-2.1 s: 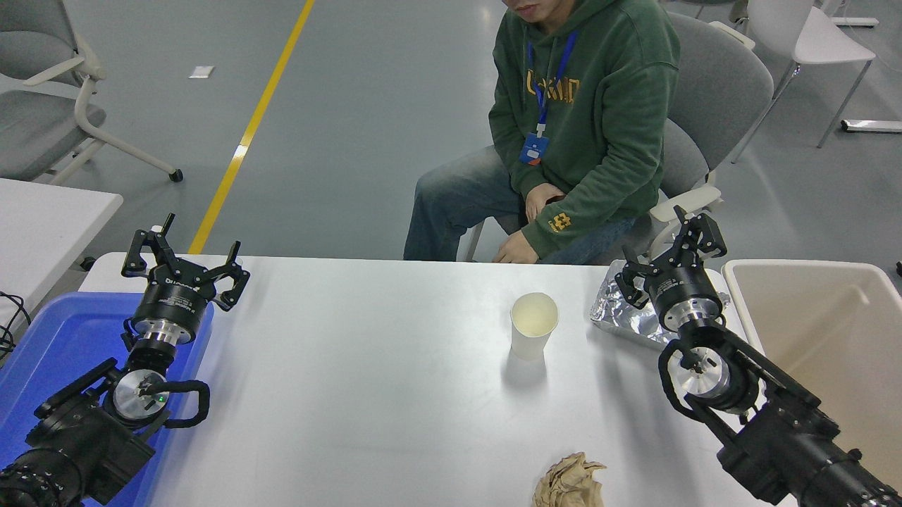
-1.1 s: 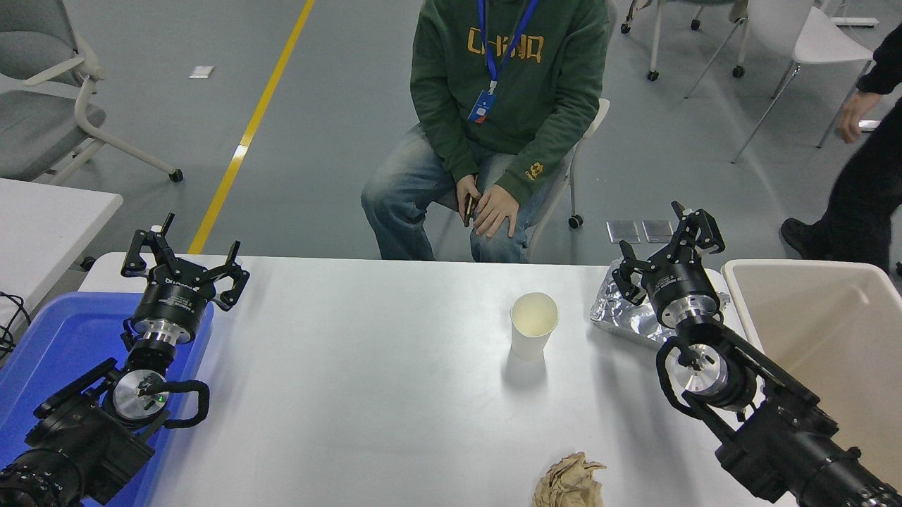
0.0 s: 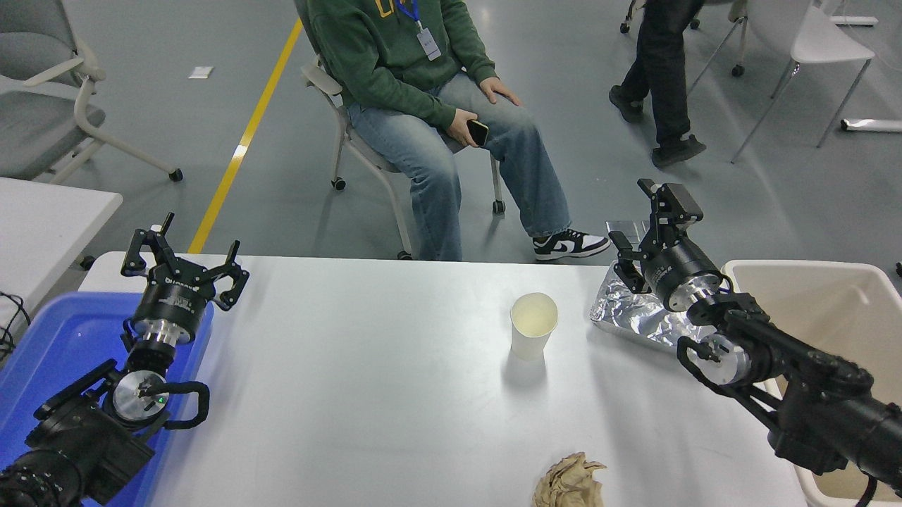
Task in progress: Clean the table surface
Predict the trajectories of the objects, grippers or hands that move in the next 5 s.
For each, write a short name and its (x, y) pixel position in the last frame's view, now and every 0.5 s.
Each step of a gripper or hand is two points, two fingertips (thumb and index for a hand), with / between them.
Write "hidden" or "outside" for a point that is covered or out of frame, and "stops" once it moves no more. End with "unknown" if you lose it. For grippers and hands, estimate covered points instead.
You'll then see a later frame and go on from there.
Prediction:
white paper cup: (533, 325) (533, 325) (533, 325) (533, 325) (533, 325) (537, 325) (542, 296) (577, 228) (631, 179) (667, 165) (732, 166)
right gripper: (643, 182)/(613, 234) (570, 201)/(592, 245) (533, 289)/(545, 300) (517, 323)/(527, 321) (524, 325)/(531, 321) (544, 323)/(547, 318) (547, 291)/(551, 286) (589, 220)/(594, 211) (647, 172)/(658, 159) (684, 157)/(696, 147) (748, 160)/(758, 151)
left hand: (476, 120)/(476, 144) (464, 85)/(464, 103) (450, 74)/(452, 93) (451, 75)/(454, 95) (471, 106)/(472, 131) (470, 142)/(465, 168) (465, 161)/(461, 185) (452, 175)/(444, 200) (430, 172)/(422, 200) (432, 142)/(423, 172) (433, 120)/(425, 151)
right hand: (492, 100)/(512, 103) (463, 54)/(481, 53) (441, 48)/(458, 44) (446, 50)/(463, 44) (476, 80)/(499, 77) (485, 135)/(503, 144) (454, 154)/(458, 177) (451, 177)/(451, 200) (433, 175)/(430, 197) (436, 146)/(433, 169) (437, 124)/(432, 154)

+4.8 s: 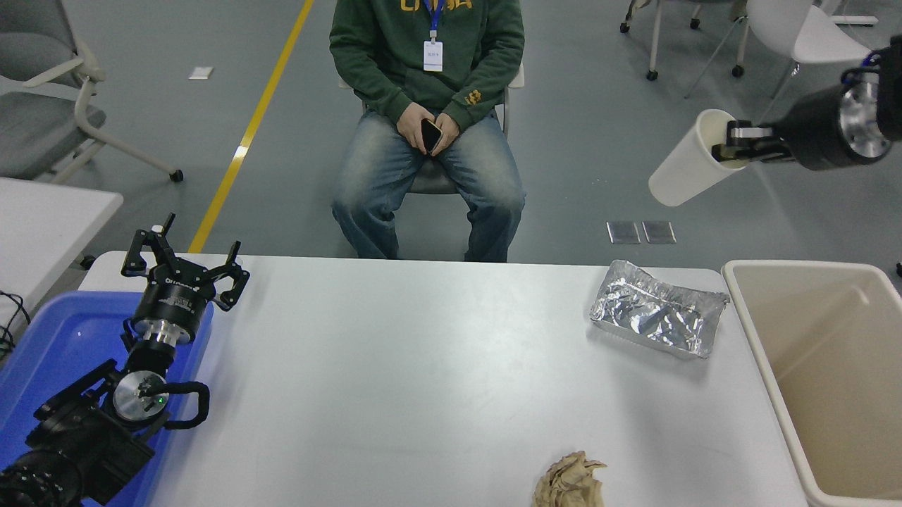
white paper cup: (696, 159) (792, 179) (860, 208) (869, 260) (872, 299) hidden hidden hidden hidden hidden hidden
right gripper: (715, 152)/(726, 142) (804, 173)/(812, 166) (864, 206)/(871, 201) (868, 262)/(878, 256) (874, 300)/(886, 294) (875, 301)/(897, 296) (870, 273)/(899, 265) (847, 231)/(857, 261) (770, 183)/(755, 242) (625, 174)/(601, 230) (577, 183)/(534, 231)

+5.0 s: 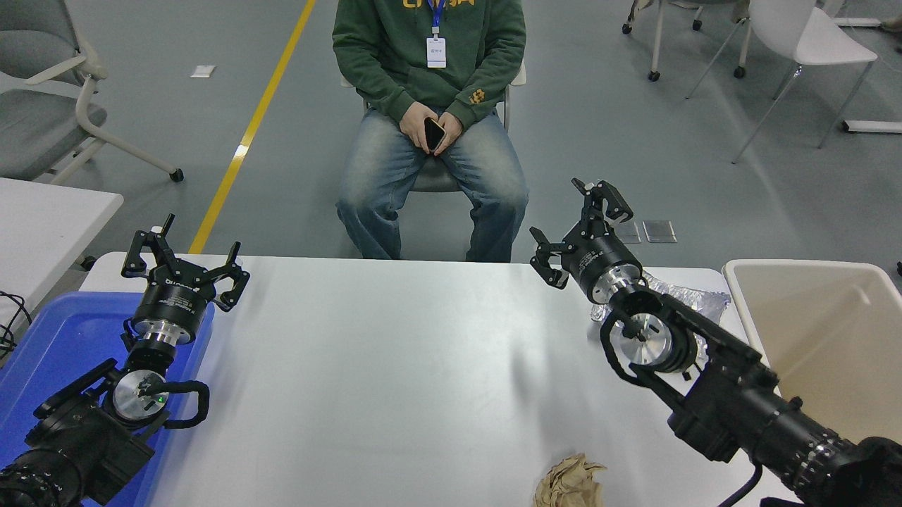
right gripper: (575, 180)/(533, 230) (601, 215)/(548, 252) (617, 218)/(564, 256) (630, 224)/(593, 270) (650, 240)/(649, 291) (667, 266)/(688, 300) (666, 291)/(683, 301) (682, 312)/(693, 316) (686, 335)/(695, 336) (679, 347)/(684, 342) (686, 335)/(690, 329)

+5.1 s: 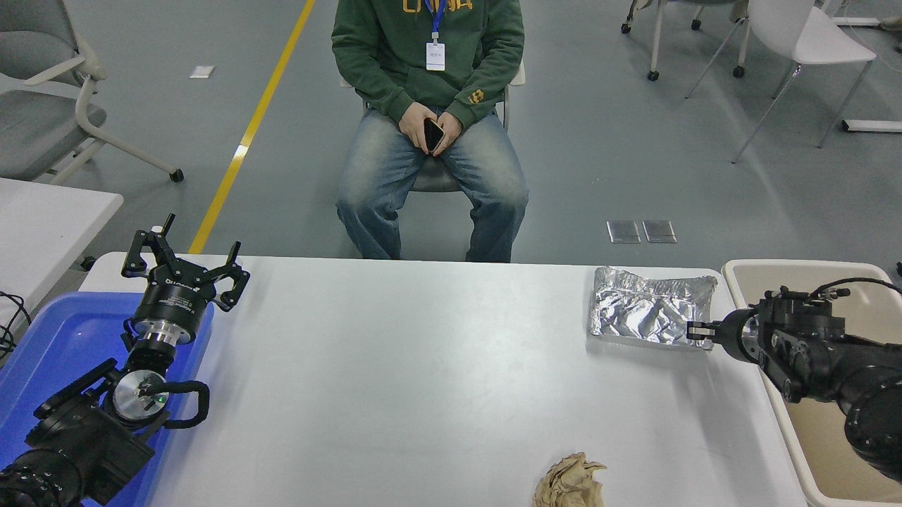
aluminum foil tray: (650, 308) (665, 283) (714, 215) (750, 210) (769, 225) (790, 221) (810, 206) (871, 168) (899, 161) (901, 183) (875, 224)
right gripper: (688, 332)/(692, 327) (706, 305)/(710, 299) (762, 244)/(768, 231) (798, 251)/(815, 231) (817, 268)/(840, 252) (841, 264)/(864, 258) (860, 254)/(883, 251) outside outside outside (888, 290)/(899, 283)
left hand: (434, 118)/(427, 151) (434, 118)/(427, 151) (434, 118)/(427, 151) (434, 123)/(426, 154) (421, 127)/(411, 158) (418, 128)/(408, 159) (424, 127)/(415, 157) (436, 123)/(427, 154) stops
right hand: (438, 123)/(433, 152) (438, 123)/(433, 152) (438, 123)/(433, 152) (438, 128)/(435, 149) (424, 132)/(421, 155) (422, 134)/(419, 156) (428, 132)/(425, 156) (440, 128)/(436, 154) stops

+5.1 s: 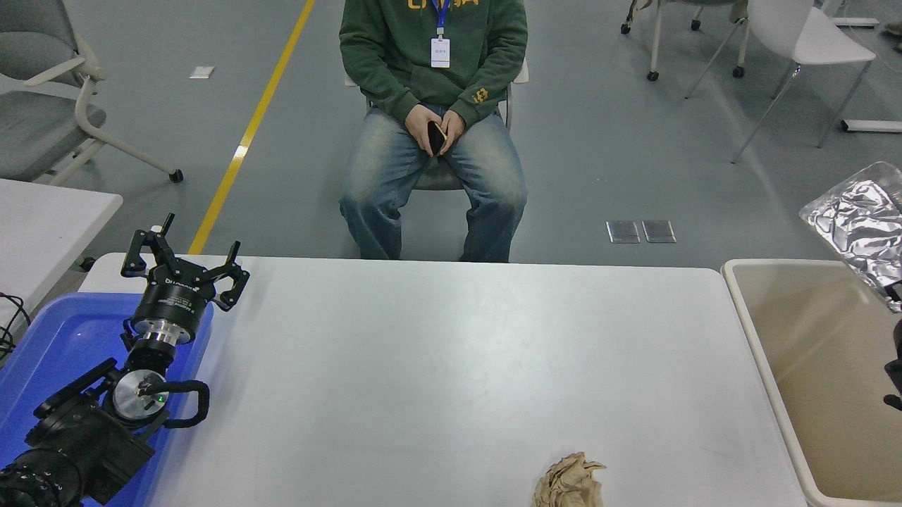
right gripper: (888, 290)/(899, 283) (884, 296)/(896, 289) (884, 296)/(897, 289) (881, 285)/(901, 270) (877, 274)/(901, 267) (873, 255)/(899, 269) (866, 229)/(884, 269) (835, 186)/(836, 247) (762, 177)/(754, 237) (664, 212)/(642, 270) (609, 224)/(572, 277)
left hand: (440, 121)/(431, 154) (416, 128)/(406, 160) (409, 131)/(399, 163) (410, 129)/(403, 160) (413, 138)/(410, 168) (418, 155)/(413, 182) (443, 167)/(437, 191) (522, 170)/(514, 196) (584, 172)/(573, 199) (630, 179)/(606, 204) (726, 171)/(695, 207)
right hand: (444, 127)/(440, 154) (419, 134)/(414, 160) (412, 137)/(406, 162) (413, 134)/(408, 159) (418, 140)/(416, 167) (424, 158)/(421, 183) (450, 170)/(444, 193) (543, 154)/(540, 172) (645, 114)/(647, 128) outside outside

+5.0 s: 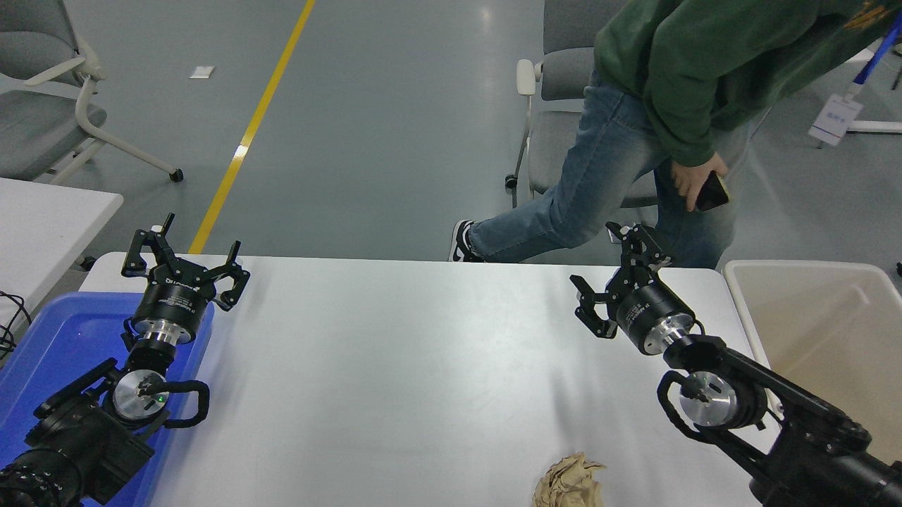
right gripper: (609, 224)/(572, 277) (599, 213)/(551, 258) (606, 213)/(557, 256) (622, 252)/(601, 305) (658, 326)/(673, 376) (703, 418)/(740, 459) (713, 480)/(746, 506) (662, 490)/(687, 506) (607, 491)/(627, 506) (575, 485)/(591, 504) (554, 478)/(569, 499)
left hand: (723, 172)/(692, 207) (868, 145)/(841, 197) outside outside outside outside outside outside outside outside outside

